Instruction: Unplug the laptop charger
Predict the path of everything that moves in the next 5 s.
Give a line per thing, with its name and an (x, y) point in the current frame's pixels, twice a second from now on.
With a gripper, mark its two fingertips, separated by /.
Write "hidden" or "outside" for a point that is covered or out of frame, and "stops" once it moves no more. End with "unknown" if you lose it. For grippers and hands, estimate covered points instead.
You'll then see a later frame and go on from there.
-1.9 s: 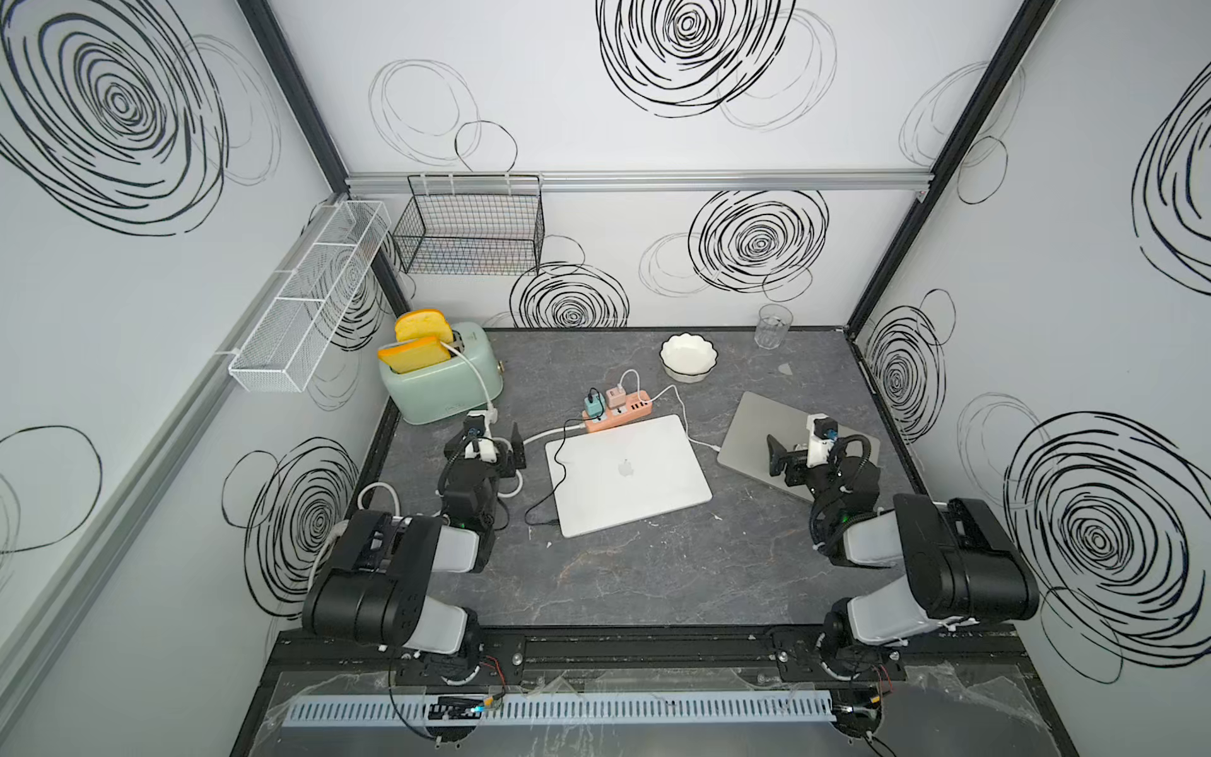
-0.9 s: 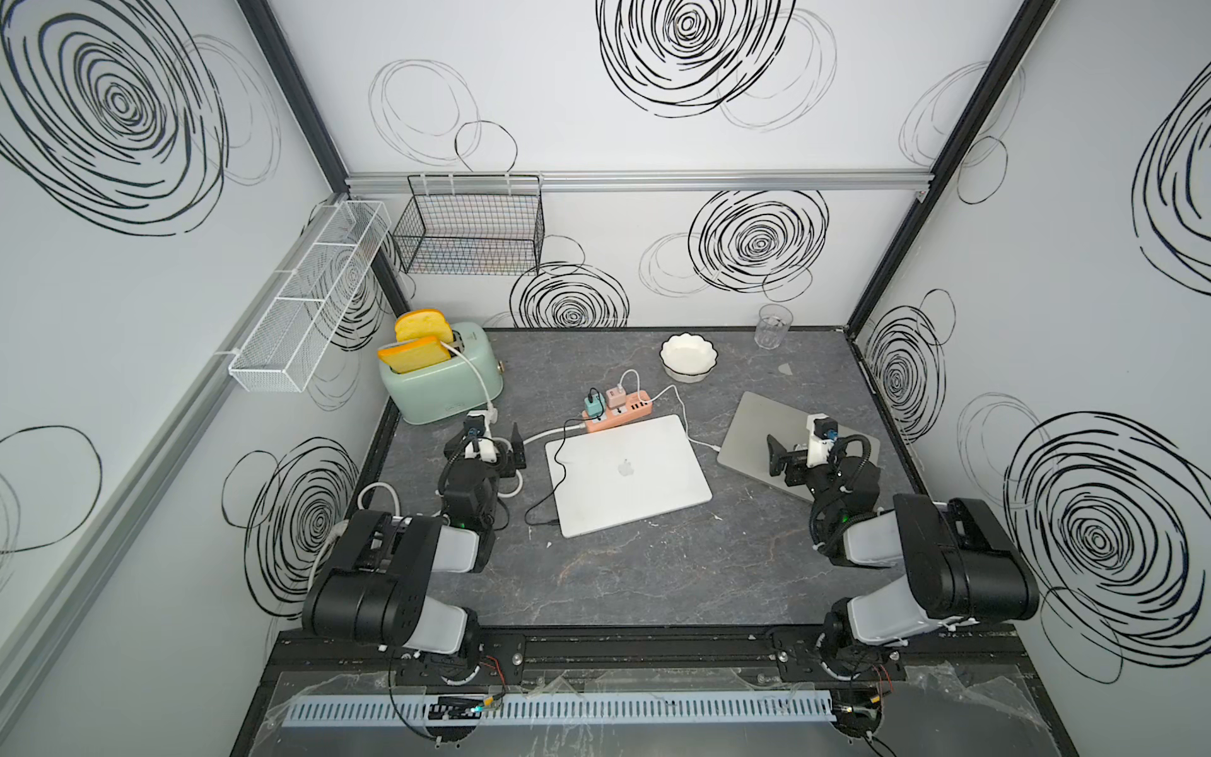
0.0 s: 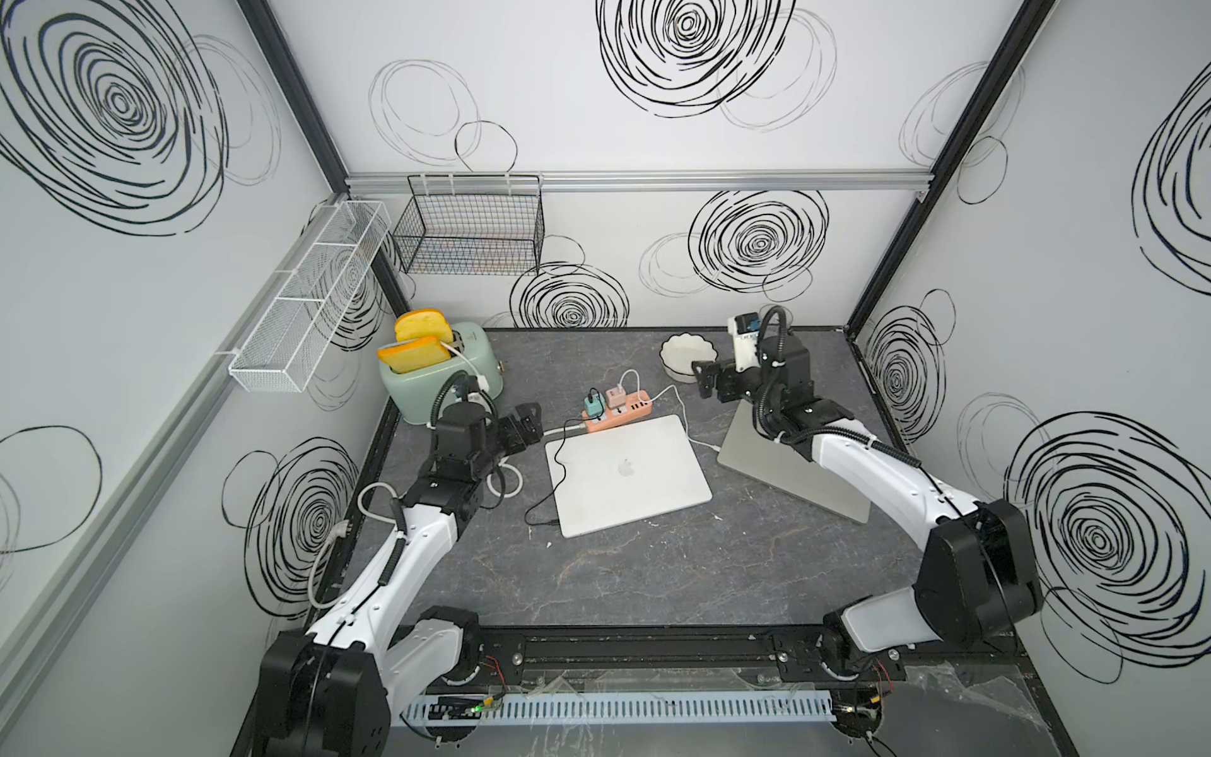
left gripper: (536, 405)/(543, 431) (545, 484)/(560, 507) (535, 509)/(546, 528) (534, 515)/(539, 526) (529, 519)/(533, 526) (522, 506)/(526, 515) (539, 442)/(547, 463) (562, 398)/(571, 420) (574, 375)/(582, 397) stops
right gripper: (693, 363)/(702, 394) (611, 488)/(636, 505) (605, 513)/(628, 526) (605, 513)/(628, 526) (604, 510)/(628, 523) (608, 492)/(632, 506) (628, 418)/(650, 437) (623, 393)/(640, 412) (613, 386)/(632, 402) (592, 388)/(612, 402) (581, 382)/(598, 396)

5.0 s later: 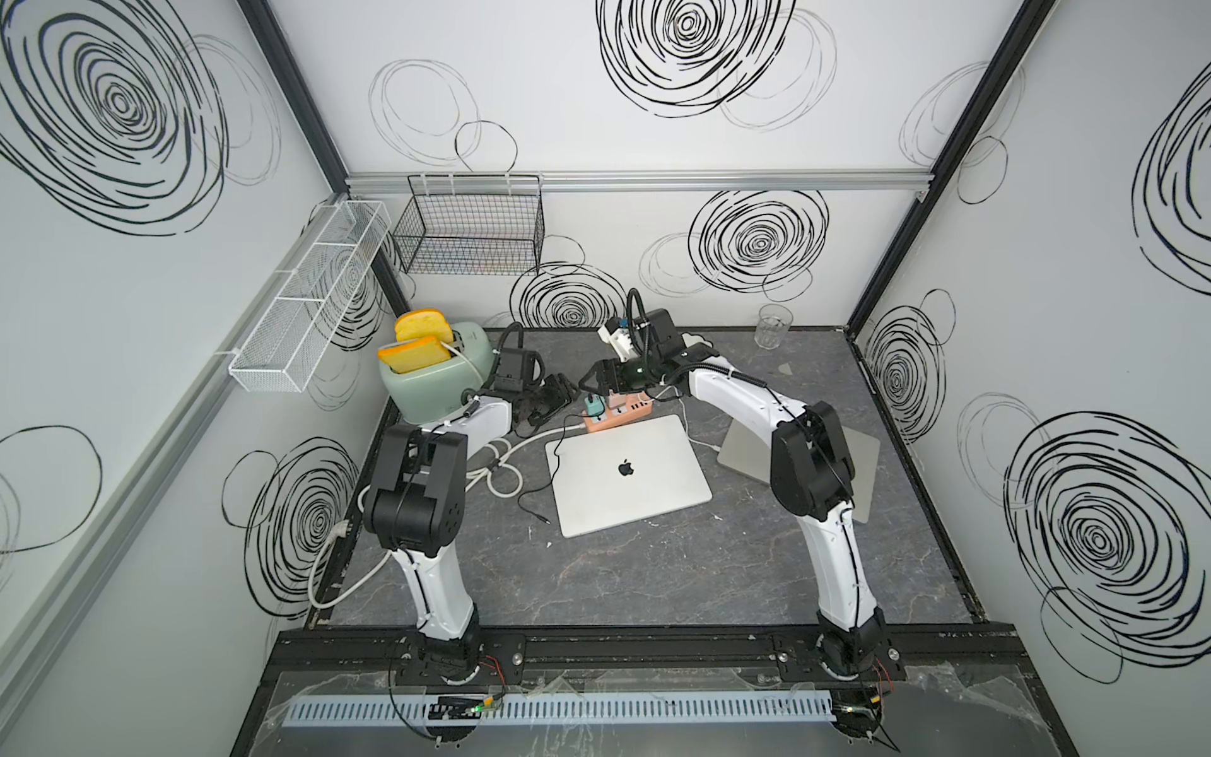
left gripper: (568, 378)/(575, 397) (570, 381)/(576, 397) (573, 388)/(579, 401) (576, 392)/(582, 405) (579, 392)/(584, 405) (581, 392)/(586, 405) (584, 392)/(590, 405) (587, 390)/(593, 404) (591, 387)/(597, 400) stops

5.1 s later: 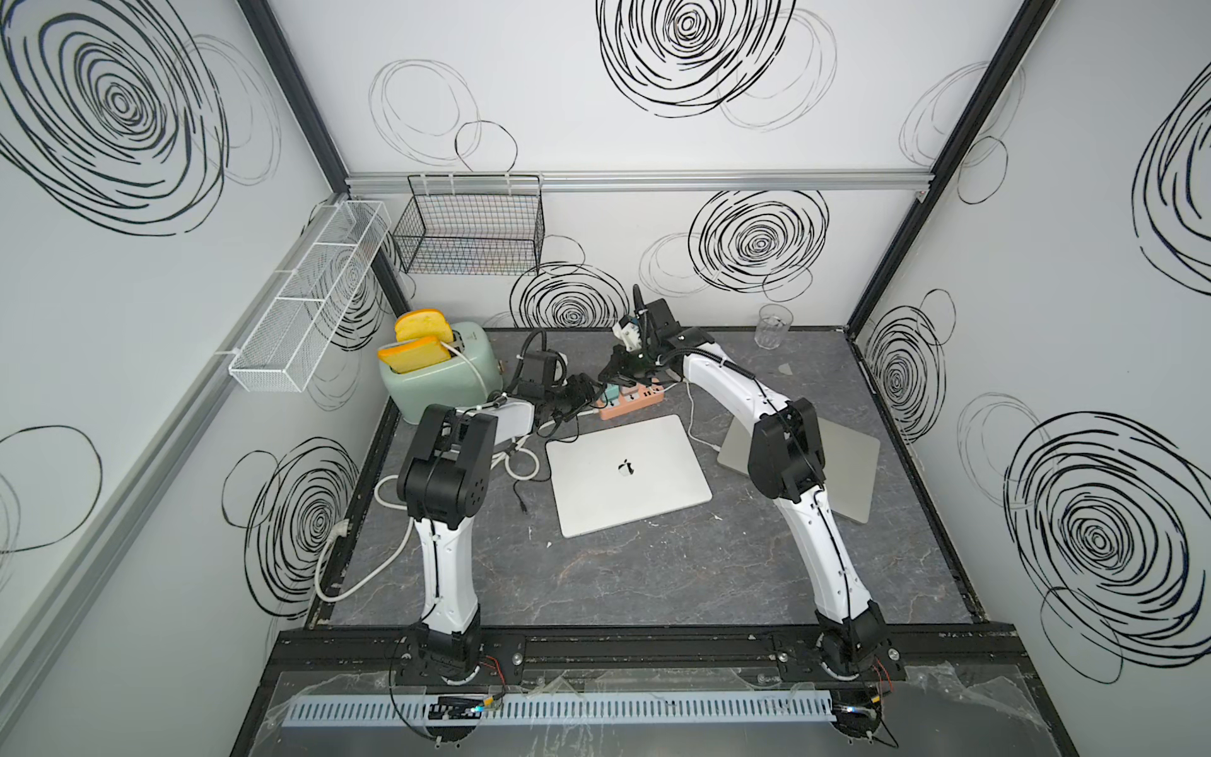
black charging cable: (549, 447) (549, 445) (549, 445) (549, 443) (549, 443) (549, 443) (549, 443) (549, 443) (570, 420) (577, 422) (569, 436)
left gripper: (596, 382)/(602, 396) (598, 380)/(602, 394) (600, 380)/(604, 394) (602, 378)/(606, 392) (604, 378)/(607, 392) (604, 378)/(607, 392) (604, 378)/(607, 392) (604, 378)/(607, 392) (605, 380)/(609, 393) (594, 386)/(600, 401) (569, 391)/(579, 409)
right gripper: (602, 377)/(609, 382) (602, 375)/(609, 380) (604, 373)/(611, 378) (604, 373)/(611, 378) (605, 373)/(613, 378) (605, 373)/(613, 379) (606, 375)/(613, 380) (607, 375)/(613, 380) (595, 336)/(599, 342) (596, 351)/(600, 357) (590, 391)/(593, 396)

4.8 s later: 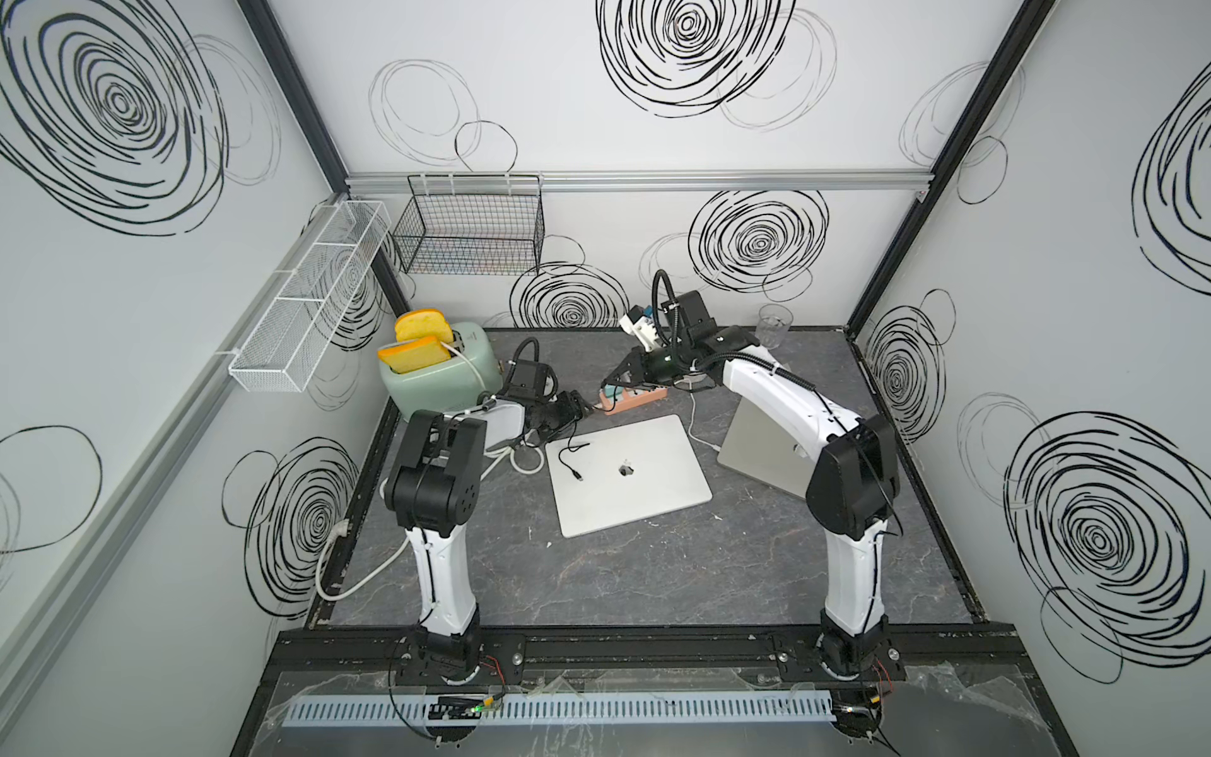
black charging cable: (577, 433) (556, 441) (549, 483) (550, 491) stops
left gripper: (579, 394)/(588, 411) (554, 386)/(566, 407) (543, 388)/(554, 409) (540, 391)/(552, 413) (543, 393)/(554, 415) (556, 390)/(567, 413) (589, 379)/(599, 403) (629, 372)/(637, 399) (649, 366)/(657, 395) (623, 362)/(632, 388) (611, 367)/(619, 390)
right gripper: (602, 382)/(605, 388) (571, 403)/(575, 409) (560, 439)/(566, 443) (559, 456)/(564, 460) (565, 449)/(579, 454) (584, 416)/(607, 423) (628, 363)/(651, 375) (668, 341)/(692, 358) (678, 340)/(701, 357) (653, 351)/(674, 367) (627, 369)/(646, 384)

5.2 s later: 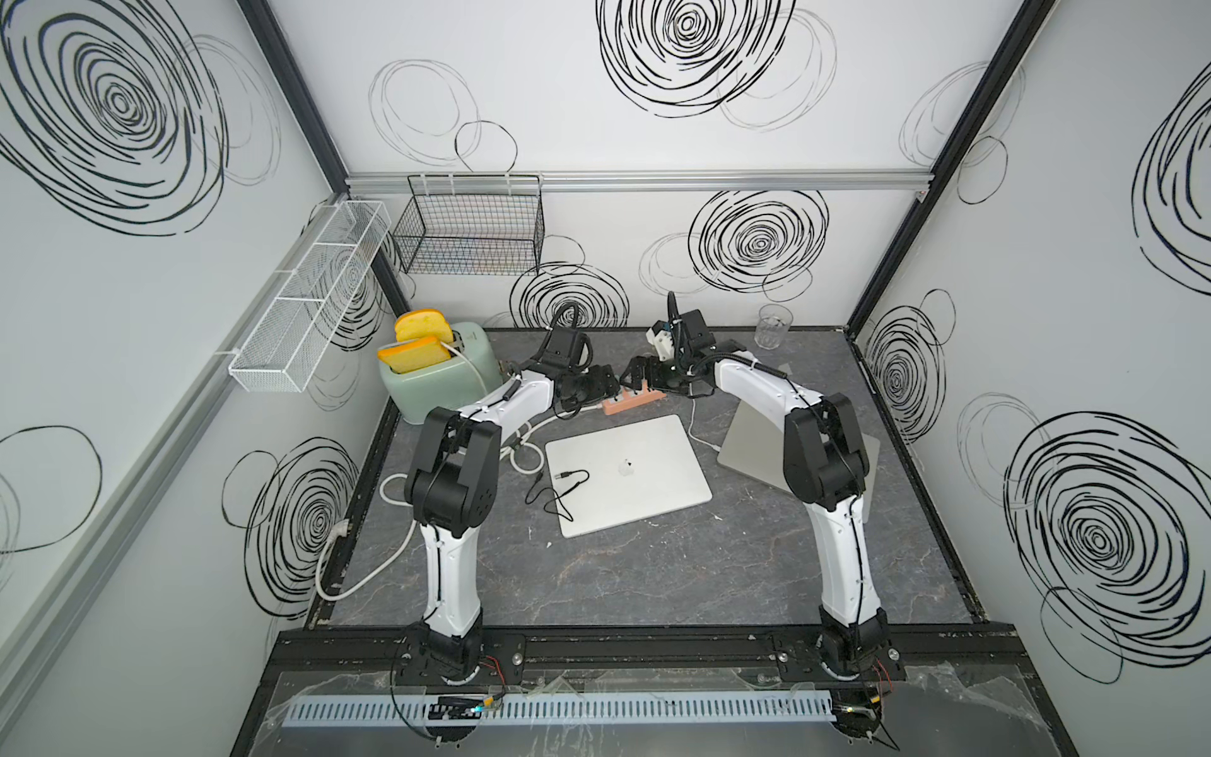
left gripper: (611, 369)/(619, 392) (617, 365)/(623, 388) (617, 367)/(623, 388) (609, 388)/(624, 382) (607, 393)/(623, 389) (603, 397)/(620, 393) (599, 401)/(616, 398) stops
right gripper: (621, 375)/(640, 390) (634, 377)/(651, 392) (640, 375)/(655, 390) (640, 375)/(655, 390) (640, 375)/(655, 390) (630, 377)/(647, 391) (626, 384)/(643, 398) (634, 391)/(648, 406) (642, 398)/(652, 415) stops

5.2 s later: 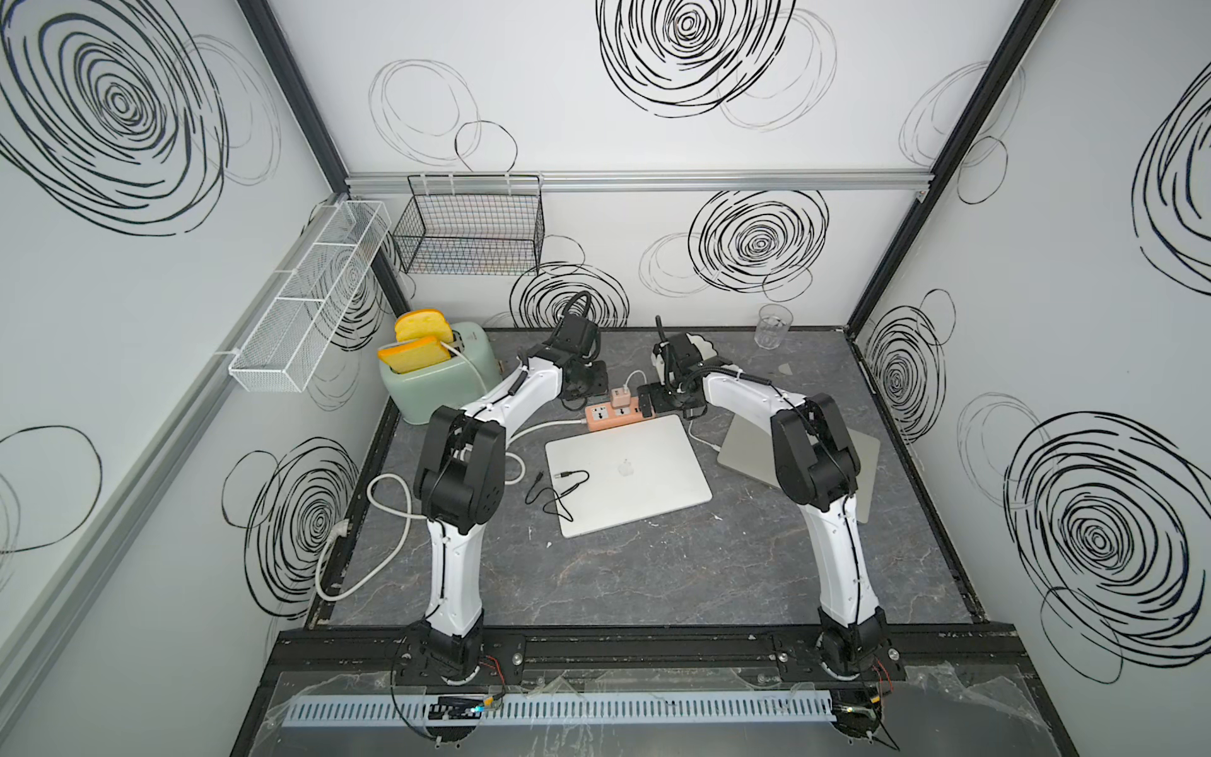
left gripper: (590, 396)/(607, 392) (564, 399)/(584, 395) (566, 407)/(590, 403) (600, 408)/(618, 416) (685, 420)/(692, 445) (725, 430)/(732, 454) (718, 428)/(722, 448) (714, 429)/(711, 445) stops
right gripper: (638, 399)/(647, 416) (636, 397)/(646, 416) (638, 388)/(647, 409) (711, 404)/(734, 425) (749, 435)/(789, 459) (754, 441)/(794, 466) (752, 441)/(792, 466) (748, 443)/(788, 466) (743, 443)/(783, 466) stops

